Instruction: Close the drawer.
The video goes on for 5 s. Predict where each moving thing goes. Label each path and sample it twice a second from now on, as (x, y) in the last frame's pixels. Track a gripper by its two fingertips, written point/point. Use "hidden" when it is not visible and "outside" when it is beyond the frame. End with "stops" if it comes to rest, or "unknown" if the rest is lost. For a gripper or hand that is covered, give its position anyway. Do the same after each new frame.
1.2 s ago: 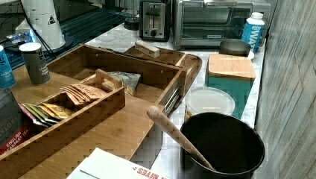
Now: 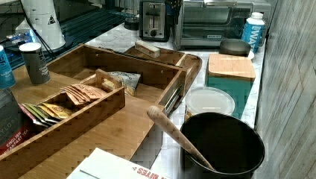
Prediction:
black robot gripper: (176, 24)/(173, 23) (167, 39)/(164, 38) (159, 54)/(155, 53) (155, 58)/(151, 57) (151, 61)/(147, 60) (146, 65)/(142, 64) (135, 73)/(131, 72) (123, 83)/(119, 82) (116, 89)/(112, 88) stops

